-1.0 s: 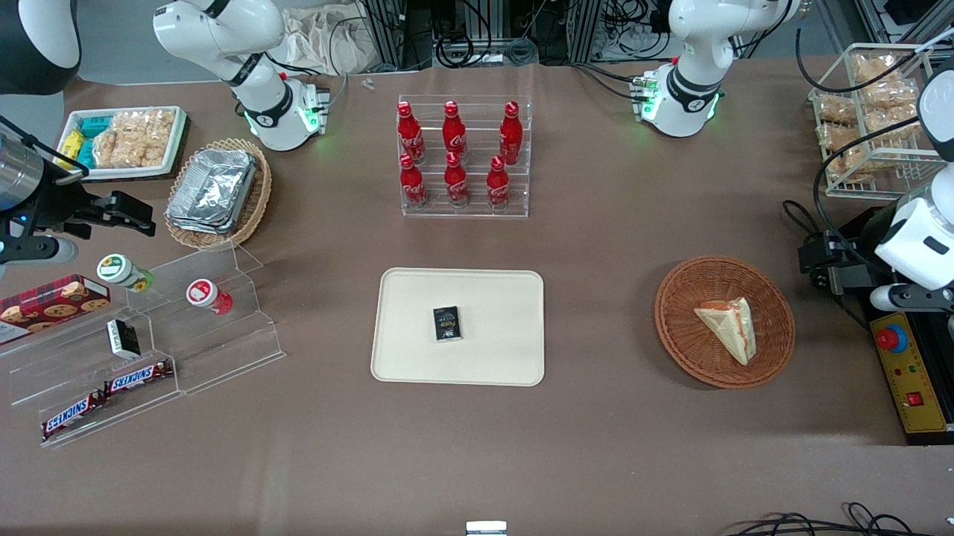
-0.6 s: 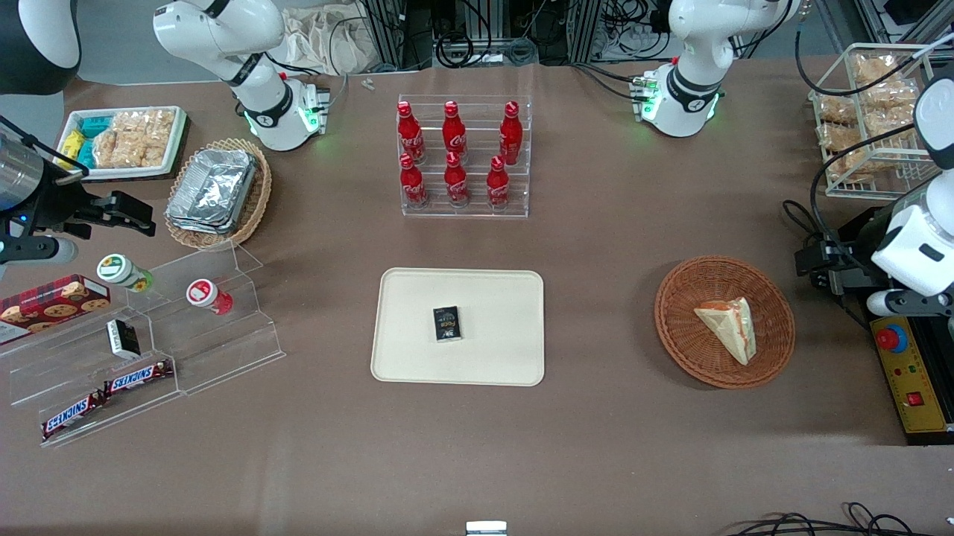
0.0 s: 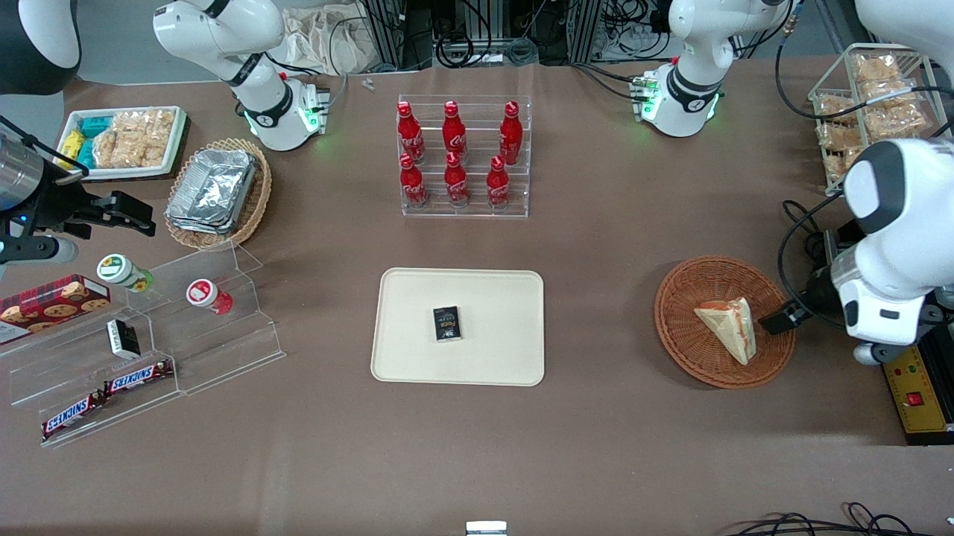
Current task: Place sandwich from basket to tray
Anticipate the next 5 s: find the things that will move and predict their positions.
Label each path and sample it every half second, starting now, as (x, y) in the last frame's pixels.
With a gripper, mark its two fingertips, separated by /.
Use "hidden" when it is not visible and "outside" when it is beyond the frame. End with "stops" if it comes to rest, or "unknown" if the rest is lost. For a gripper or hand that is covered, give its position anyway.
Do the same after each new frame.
wrapped triangular sandwich: (729, 326) (729, 326) (729, 326) (729, 326) (751, 319) (777, 310) (691, 301) hidden hidden hidden hidden
gripper: (771, 333)/(806, 306) (746, 340)/(771, 307) (737, 345)/(762, 313) (724, 340)/(745, 315) (734, 338)/(743, 327) (783, 311)/(792, 304) (685, 299)/(695, 296) (567, 308)/(576, 307) (528, 321)/(536, 320) (524, 324)/(537, 323) (511, 330)/(551, 327)

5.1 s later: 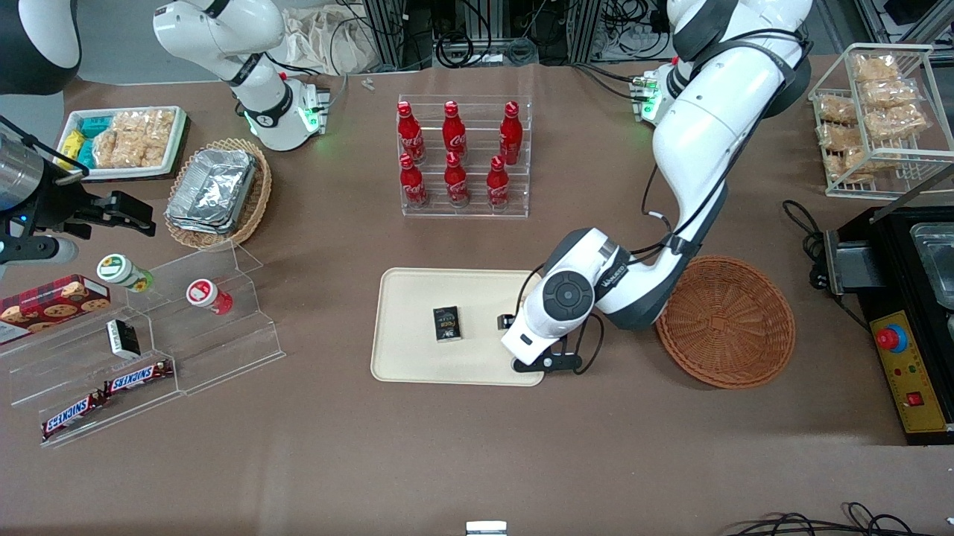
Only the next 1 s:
gripper: (511, 332)/(552, 329) (593, 349)/(640, 336) (705, 316)/(755, 297)

